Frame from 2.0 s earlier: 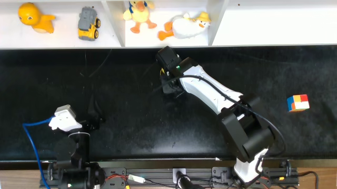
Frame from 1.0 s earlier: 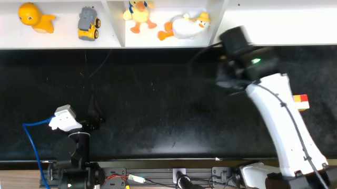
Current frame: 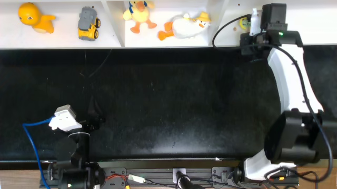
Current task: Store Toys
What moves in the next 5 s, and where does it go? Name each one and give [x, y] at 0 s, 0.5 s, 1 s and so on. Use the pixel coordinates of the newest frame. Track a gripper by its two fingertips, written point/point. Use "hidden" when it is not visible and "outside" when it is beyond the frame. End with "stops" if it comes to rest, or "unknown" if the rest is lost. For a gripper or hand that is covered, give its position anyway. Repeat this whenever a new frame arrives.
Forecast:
multicoloured puzzle cube: hidden hidden hidden [298, 103] [298, 103] [298, 103] [298, 103] [298, 103] [297, 102] [298, 101] [305, 80]
robot's right gripper: [245, 44]/[248, 43] [243, 36]/[246, 35] [232, 43]/[257, 42] [292, 59]/[317, 82] [316, 87]/[325, 115] [303, 91]/[312, 115] [296, 95]/[305, 118] [291, 93]/[300, 113] [291, 96]/[297, 110] [291, 99]/[297, 110] [309, 75]/[318, 86]

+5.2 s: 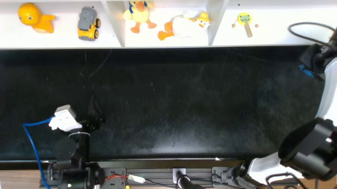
multicoloured puzzle cube: [310, 67] hidden [308, 30] [303, 23] [297, 24] [293, 28] stops
robot's right gripper: [304, 61]/[315, 69] [298, 45]/[314, 47] [297, 27]/[312, 26] [297, 18]/[311, 18] [288, 20]/[302, 20] [278, 26]/[303, 27] [284, 38]/[313, 44] [243, 67]/[274, 58] [227, 111]/[256, 102] [226, 114]/[254, 106] [223, 92]/[253, 83]

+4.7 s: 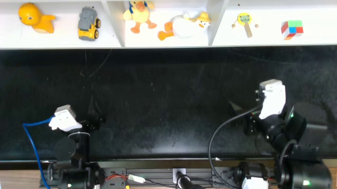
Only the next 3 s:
robot's right gripper: [227, 105]/[256, 95] [222, 96]/[251, 91] [225, 98]/[251, 96] [226, 95]/[252, 93] stops

